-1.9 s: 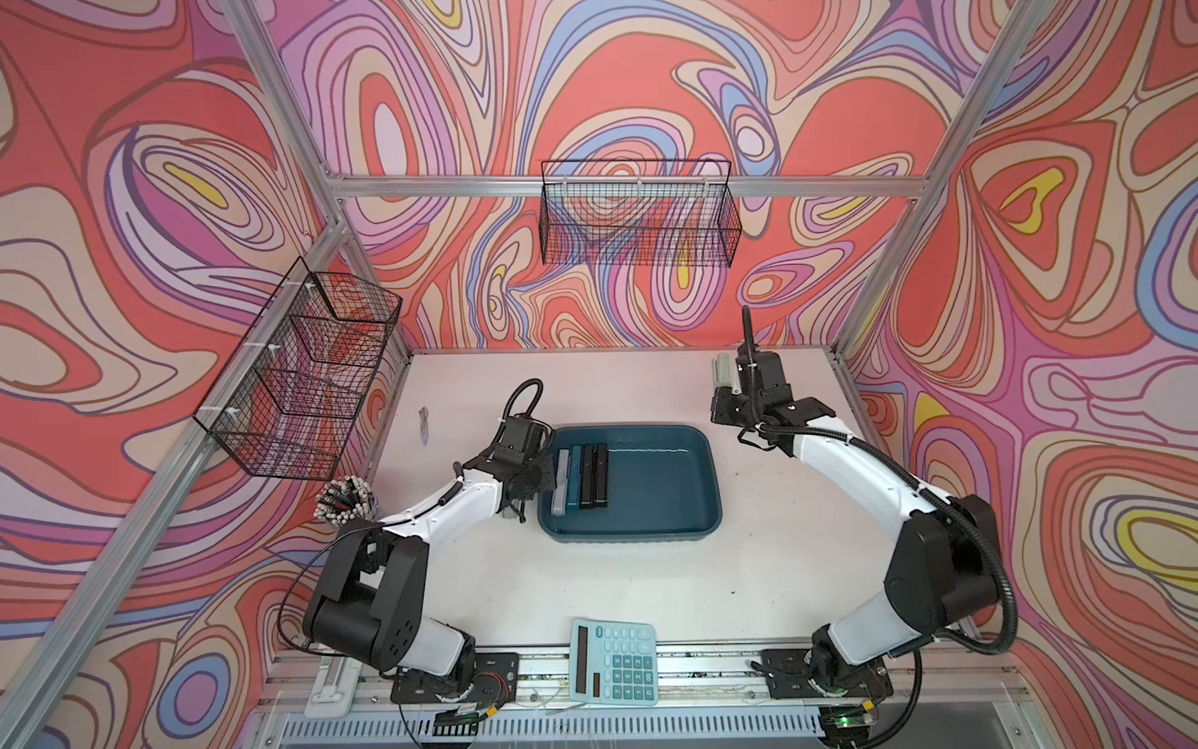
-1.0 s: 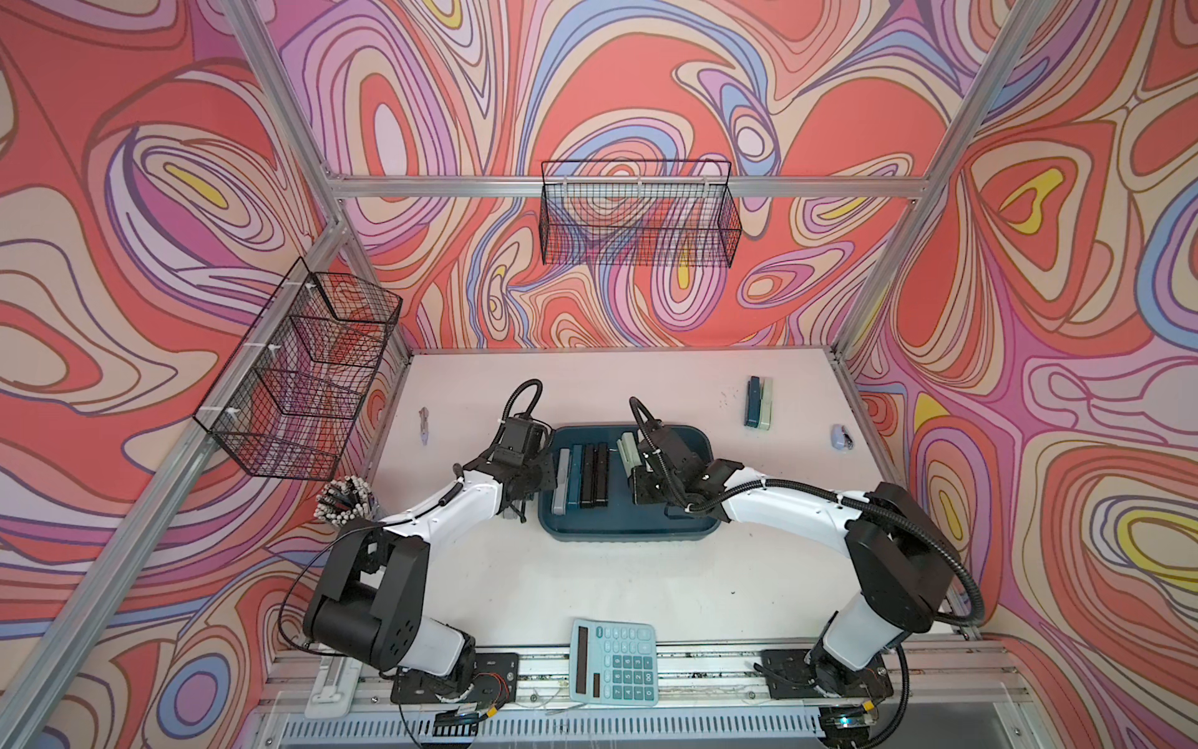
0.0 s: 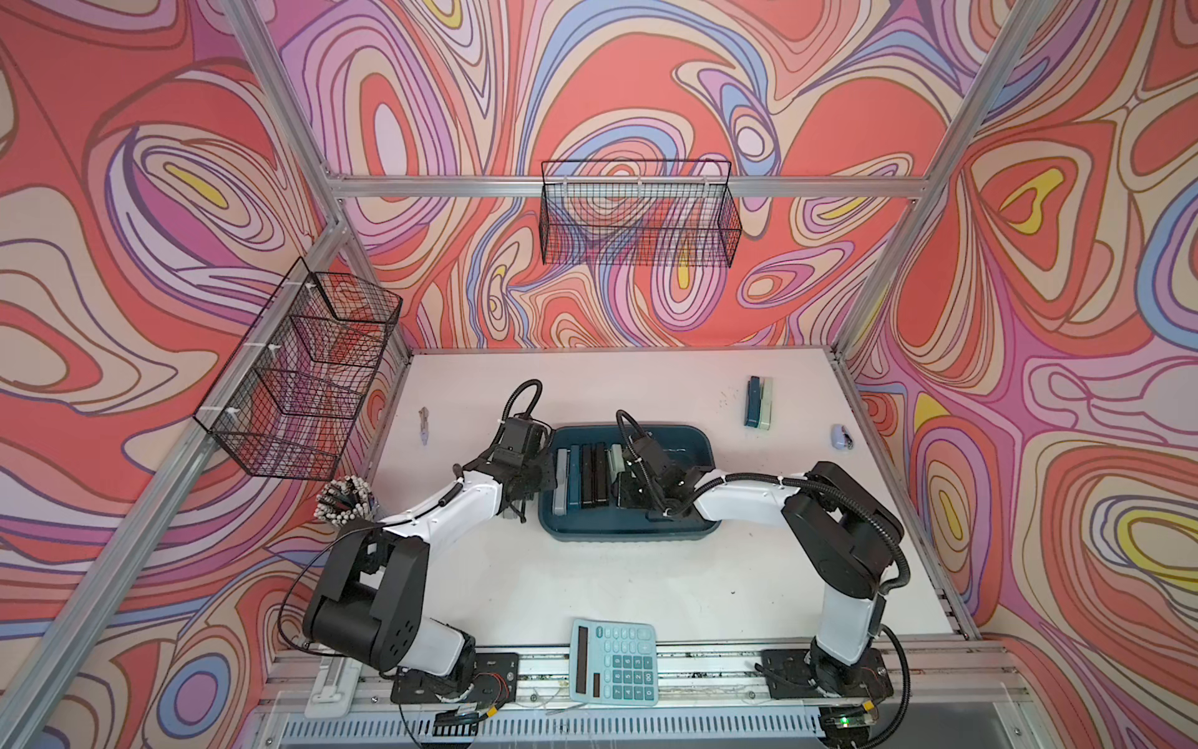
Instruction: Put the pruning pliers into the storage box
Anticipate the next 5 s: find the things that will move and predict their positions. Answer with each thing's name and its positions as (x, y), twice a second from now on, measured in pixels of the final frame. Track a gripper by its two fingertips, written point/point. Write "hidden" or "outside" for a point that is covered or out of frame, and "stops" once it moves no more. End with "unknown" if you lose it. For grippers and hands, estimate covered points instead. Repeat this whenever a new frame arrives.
robot's right gripper: (612, 489)/(625, 490) (606, 484)/(622, 485) (606, 481)/(620, 482) (609, 473)/(621, 474) (645, 434)/(659, 435) (725, 412)/(745, 420) (729, 423)/(752, 433) (736, 426)/(760, 435) (741, 418)/(764, 428) (744, 419)/(758, 425) (747, 426)/(756, 429)

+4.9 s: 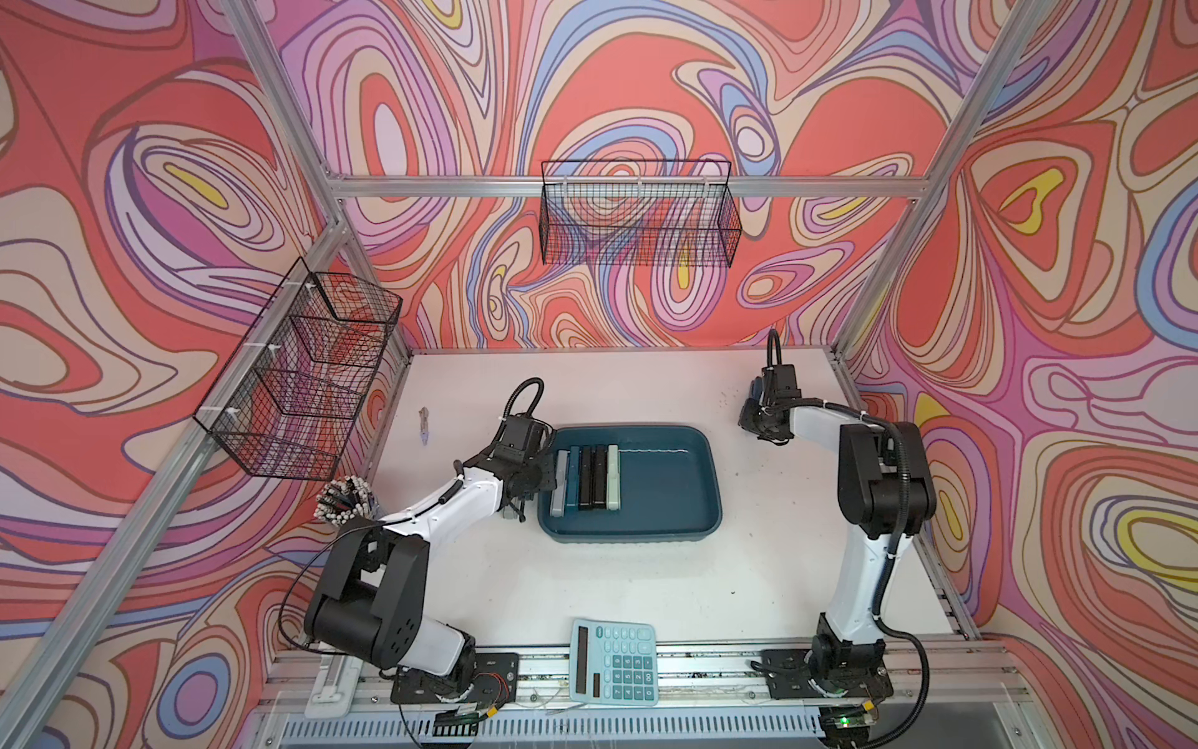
blue pruning pliers: (752, 403) (748, 424) (746, 432) (746, 429) (735, 422) (685, 443) (645, 474) (635, 476) stops
robot's right gripper: (747, 421)/(756, 424) (739, 452)/(754, 456) (738, 440)/(755, 444) (740, 445)/(751, 447) (737, 434)/(748, 436) (671, 460)/(681, 461) (641, 493)/(651, 493) (626, 490)/(635, 492) (625, 483)/(638, 485) stops

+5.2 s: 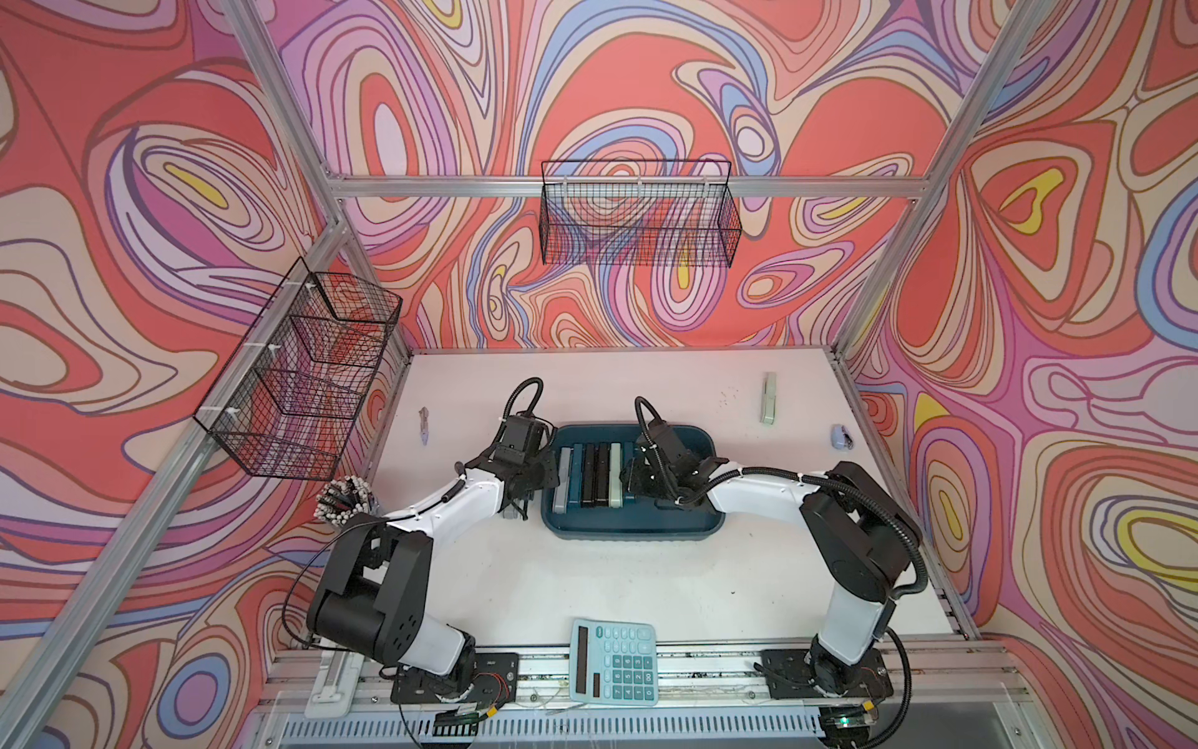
pale green pruning pliers: (767, 397) (767, 397) hidden (767, 397) (767, 397) (767, 397) (769, 399) (771, 388) (696, 423) (670, 451) (652, 467)
robot's right gripper: (621, 475)/(636, 478) (667, 420)/(686, 425) (743, 410)/(765, 418) (761, 404)/(783, 412) (762, 401)/(781, 406) (764, 407)/(775, 410) (766, 411)/(775, 413) (761, 401)/(770, 404) (691, 440)/(701, 441) (658, 473)/(668, 473) (646, 481)/(655, 482)

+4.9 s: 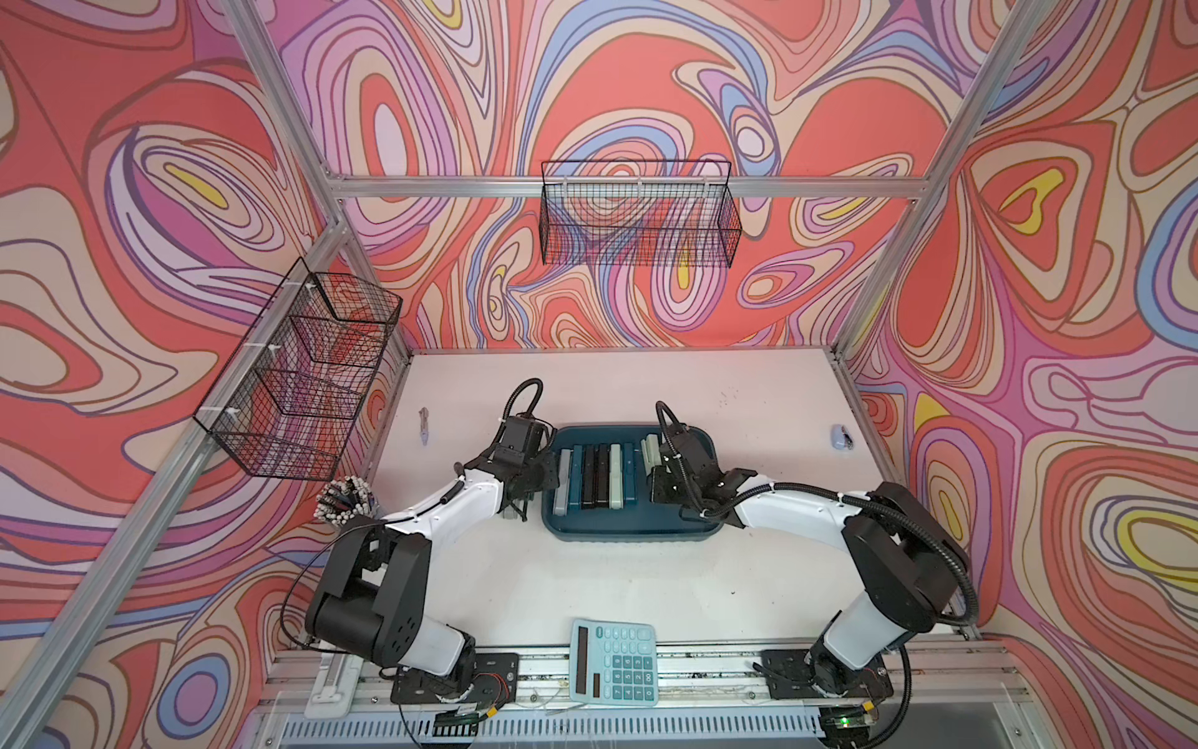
teal storage box: (633, 481) (633, 481) (633, 481) (633, 481) (633, 481) (633, 481) (633, 481) (633, 481) (634, 481) (641, 480) (658, 473)
robot's right gripper: (648, 480)/(658, 480) (640, 482)/(649, 484) (638, 483)/(650, 485) (638, 480)/(650, 482) (635, 476)/(648, 480) (635, 470)/(648, 474) (638, 453)/(653, 456) (699, 430)/(718, 433) (712, 465)/(728, 466) (716, 461)/(719, 461) (730, 458)/(733, 458)

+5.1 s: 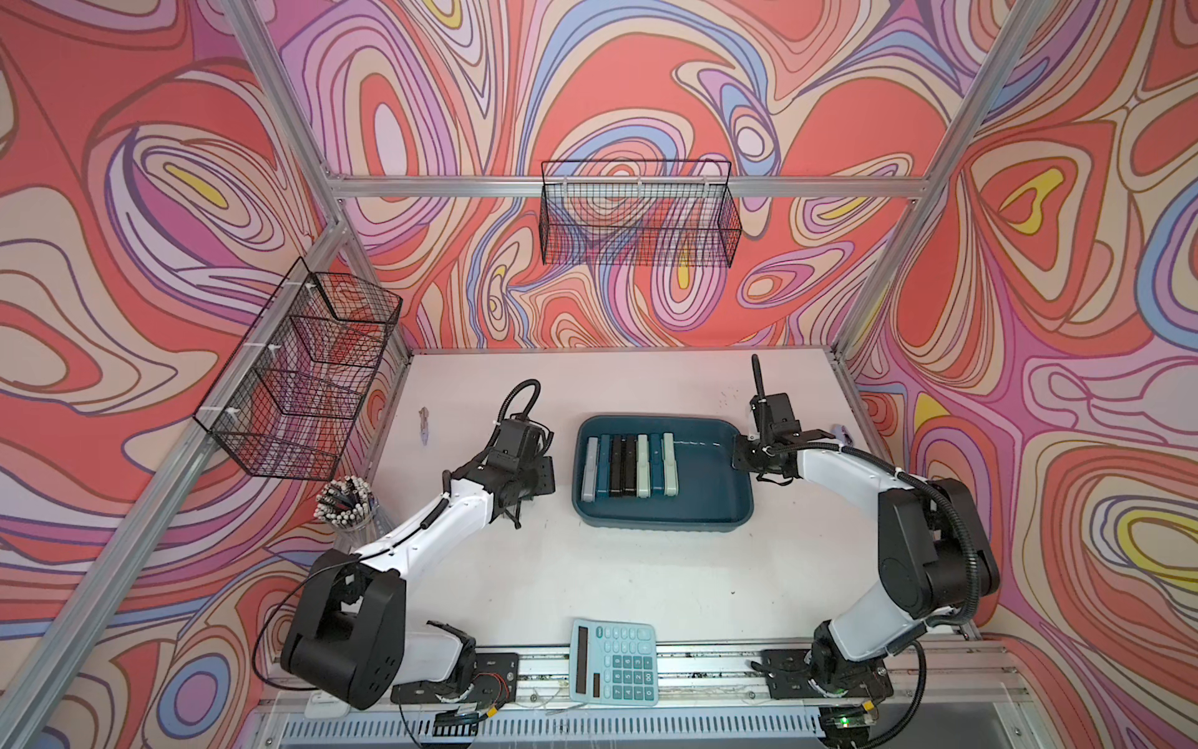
teal storage box: (663, 472) (666, 468) (666, 468) (666, 468) (666, 468) (665, 469) (662, 469) (652, 470) (638, 470) stops
blue pruning pliers: hidden hidden hidden hidden (537, 472) (541, 462) (547, 446) (573, 427) (631, 427) (661, 452) (668, 465)
robot's left gripper: (526, 476)/(551, 473) (523, 495)/(547, 493) (520, 508)/(544, 505) (517, 501)/(543, 499) (527, 481)/(549, 480) (539, 468)/(548, 469) (542, 464)/(551, 465) (556, 433)/(566, 434) (626, 432)/(636, 436) (661, 458)/(670, 462) (663, 470)/(673, 474)
robot's right gripper: (738, 456)/(740, 457) (743, 455)/(745, 456) (743, 454)/(745, 454) (742, 453)/(745, 454) (742, 453)/(744, 453) (742, 455)/(744, 455) (745, 468)/(747, 469) (732, 472)/(734, 473) (719, 474)/(721, 476) stops

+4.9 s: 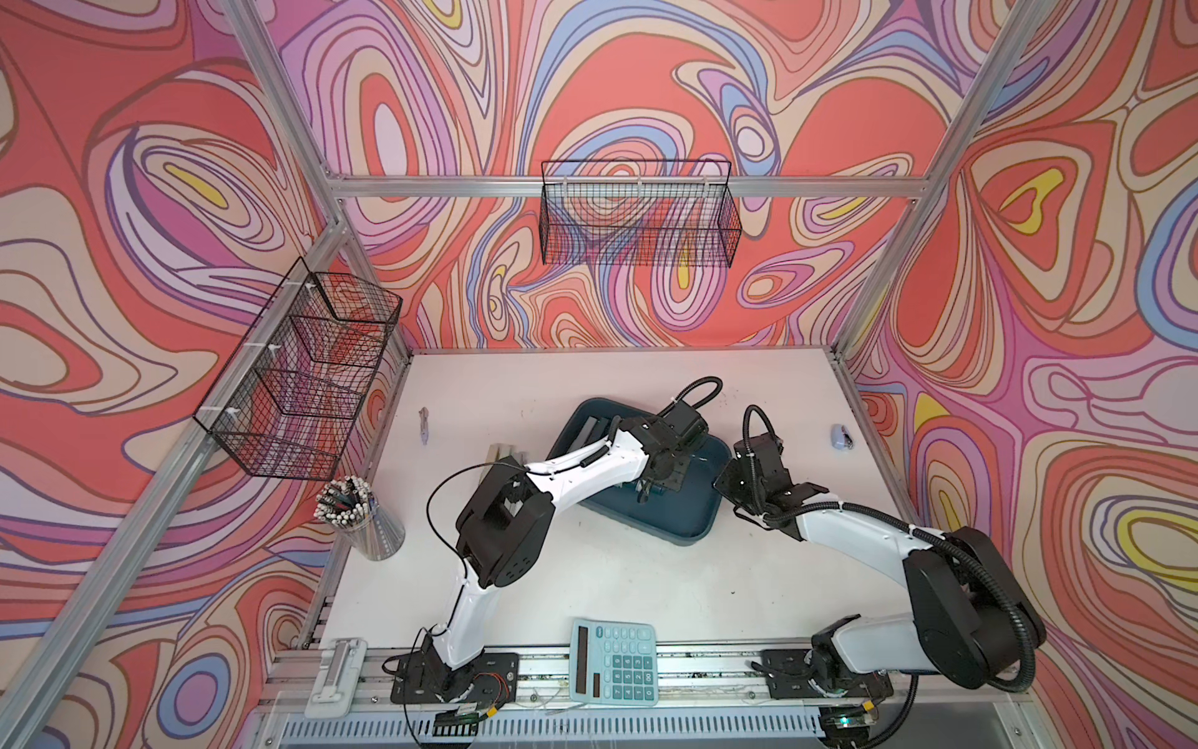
robot's left gripper: (660, 470)/(669, 474) (665, 475)/(674, 479) (662, 474)/(671, 478) (661, 475)/(670, 479) (663, 462)/(679, 468) (589, 424)/(609, 427) (511, 466)/(530, 461) (499, 483)/(517, 476) (496, 495)/(514, 488) (493, 503)/(511, 495) (490, 509)/(508, 502)
robot's right gripper: (718, 475)/(721, 477) (718, 475)/(721, 477) (718, 475)/(721, 477) (716, 472)/(722, 477) (719, 452)/(731, 458) (691, 447)/(698, 449) (688, 477)/(692, 478) (677, 471)/(681, 472) (671, 464)/(677, 466) (675, 462)/(681, 463) (665, 463)/(671, 464)

